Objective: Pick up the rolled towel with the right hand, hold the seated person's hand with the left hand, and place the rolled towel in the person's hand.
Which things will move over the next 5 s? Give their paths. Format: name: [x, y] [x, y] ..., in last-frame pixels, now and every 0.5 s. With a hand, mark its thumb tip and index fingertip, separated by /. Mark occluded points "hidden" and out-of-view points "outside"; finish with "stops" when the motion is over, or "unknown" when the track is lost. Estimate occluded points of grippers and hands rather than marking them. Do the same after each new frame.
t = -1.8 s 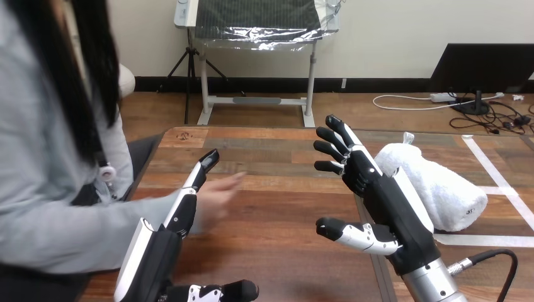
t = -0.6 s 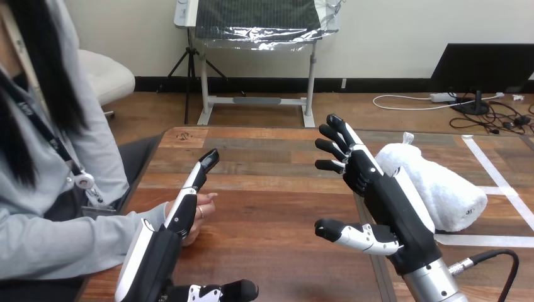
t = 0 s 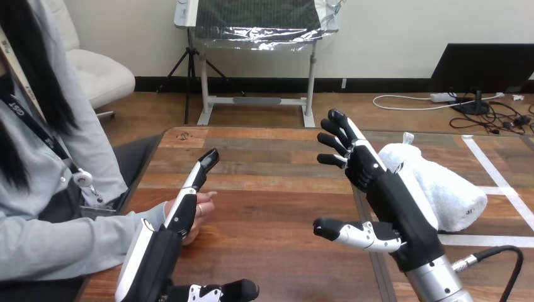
right robot hand: [316, 225]/[331, 112] [322, 220]/[340, 106] [336, 200]/[355, 96] [350, 180]/[370, 87] [371, 154]/[392, 73] [393, 128]/[416, 57] [411, 103]/[435, 45] [411, 96]/[439, 47] [412, 110]/[446, 65] [413, 124]/[452, 84] [411, 137]/[455, 101]

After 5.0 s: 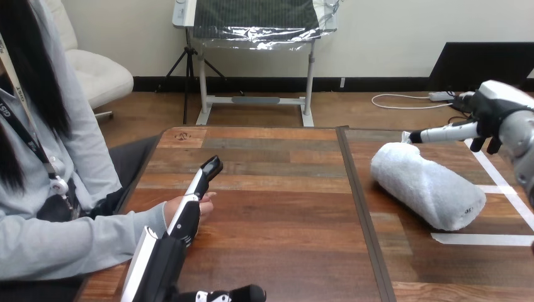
rolled white towel: [428, 186] [428, 186] [428, 186] [428, 187] [429, 189] [431, 192] [431, 200] [431, 202] [429, 203] [426, 206] [424, 208]
left robot hand: [263, 294]/[218, 158] [258, 301]/[215, 160] [253, 301]/[214, 159] [245, 301]/[211, 165] [238, 301]/[208, 171] [232, 301]/[208, 177] [227, 301]/[214, 185] [219, 301]/[213, 198] [209, 301]/[208, 207] stops
right robot hand: [411, 137]/[455, 101] [401, 145]/[446, 108] [389, 146]/[431, 111] [384, 158]/[426, 120] [379, 170]/[420, 129] [376, 183]/[414, 139] [375, 196]/[412, 149] [375, 199]/[412, 152] [377, 197]/[410, 156] [380, 199]/[406, 160] [383, 201]/[402, 164]

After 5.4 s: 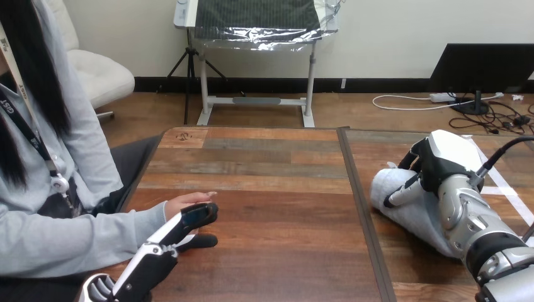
rolled white towel: [422, 210] [418, 211] [407, 211] [391, 206] [380, 197] [370, 185] [365, 171] [360, 158] [355, 146] [349, 134] [348, 125]
left robot hand: [209, 301]/[214, 208] [212, 301]/[216, 203] [206, 301]/[211, 197] [207, 301]/[209, 196] [209, 301]/[205, 193] [210, 301]/[208, 189] [207, 301]/[206, 185] [201, 300]/[196, 181] [193, 297]/[182, 178] [186, 294]/[169, 176] [167, 293]/[159, 177]
right robot hand: [386, 203]/[399, 168] [380, 199]/[396, 167] [371, 191]/[391, 164] [357, 181]/[378, 157] [348, 168]/[370, 143] [346, 152]/[369, 131] [347, 136]/[372, 117] [346, 121]/[372, 102] [343, 108]/[369, 90] [339, 95]/[367, 77] [341, 86]/[369, 66]
person's hand: [217, 194]/[212, 206] [216, 194]/[212, 206] [215, 193]/[211, 206] [215, 193]/[211, 206] [217, 194]/[212, 206] [215, 200]/[210, 213] [214, 206]/[209, 217] [214, 208]/[210, 218] [216, 210]/[211, 220] stops

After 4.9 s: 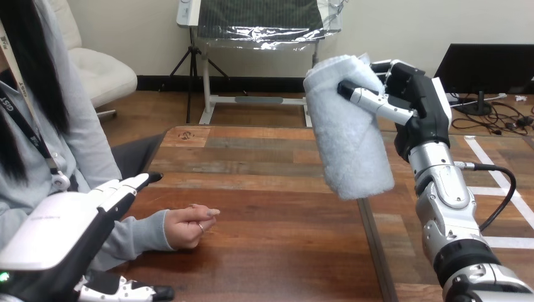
rolled white towel: [348, 127] [349, 119] [350, 120] [354, 122] [358, 125] [361, 126] [366, 127] [372, 133] [376, 141] [375, 144] [370, 148]
left robot hand: [171, 293]/[160, 176] [153, 292]/[155, 179] [144, 284]/[154, 178] [142, 284]/[150, 187] [139, 283]/[147, 197] [141, 280]/[145, 208] [144, 281]/[145, 219] [143, 281]/[142, 222] [141, 279]/[142, 224] [144, 277]/[146, 225] [145, 275]/[146, 224]
right robot hand: [340, 88]/[368, 68] [344, 79]/[372, 58] [346, 79]/[375, 55] [351, 80]/[380, 54] [356, 82]/[385, 53] [361, 80]/[390, 47] [367, 80]/[396, 41] [372, 83]/[401, 40] [374, 90]/[403, 45] [372, 93]/[402, 47] [366, 96]/[396, 51]
person's hand: [219, 212]/[214, 220] [219, 212]/[214, 220] [220, 214]/[215, 222] [221, 215]/[215, 224] [221, 217]/[215, 226] [219, 210]/[214, 221] [220, 211]/[214, 222] [223, 212]/[216, 225] [230, 221]/[222, 231] stops

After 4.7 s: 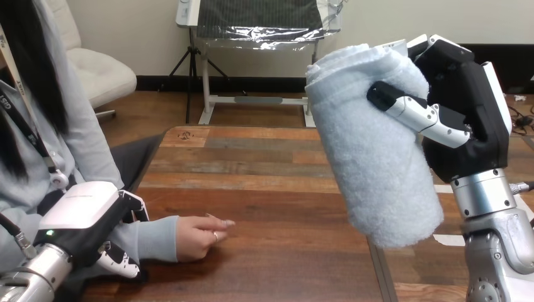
rolled white towel: [374, 145] [367, 150] [356, 155] [344, 161] [332, 174] [324, 184] [315, 194] [307, 203] [301, 209] [295, 212] [292, 210]
left robot hand: [145, 275]/[147, 224] [145, 274]/[145, 224] [149, 273]/[149, 223] [155, 272]/[154, 222] [167, 266]/[165, 212] [181, 251]/[178, 196] [190, 240]/[187, 184] [197, 231]/[194, 174] [199, 229]/[195, 172] [196, 234]/[191, 176] [193, 234]/[188, 176]
right robot hand: [370, 93]/[401, 47] [364, 98]/[393, 53] [354, 103]/[381, 62] [342, 108]/[368, 72] [328, 121]/[351, 86] [319, 131]/[341, 100] [310, 142]/[331, 113] [300, 152]/[320, 124] [293, 158]/[312, 132] [289, 160]/[307, 137] [285, 159]/[303, 138]
person's hand: [234, 223]/[226, 234] [230, 219]/[224, 230] [234, 219]/[238, 238] [239, 217]/[254, 246] [250, 208]/[262, 244] [265, 192]/[269, 222] [267, 182]/[284, 204] [266, 173]/[302, 189] [263, 171]/[307, 182] [259, 173]/[303, 181] [255, 171]/[301, 177]

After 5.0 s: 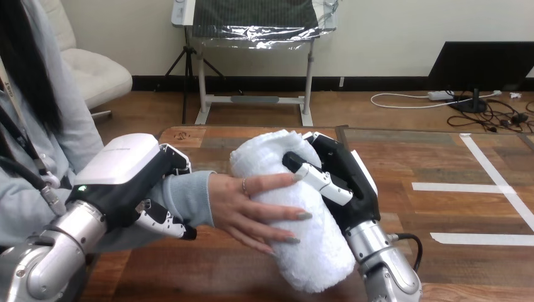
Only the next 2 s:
rolled white towel: [292, 210] [289, 195] [289, 192] [289, 188] [290, 186]
left robot hand: [193, 234]/[188, 176] [191, 227]/[185, 168] [199, 224]/[197, 154] [206, 221]/[208, 140] [211, 219]/[215, 132]
right robot hand: [285, 159]/[303, 138] [280, 146]/[300, 124] [279, 147]/[292, 119] [278, 148]/[285, 113] [278, 148]/[280, 109]
person's hand: [255, 171]/[301, 177] [250, 161]/[295, 163] stops

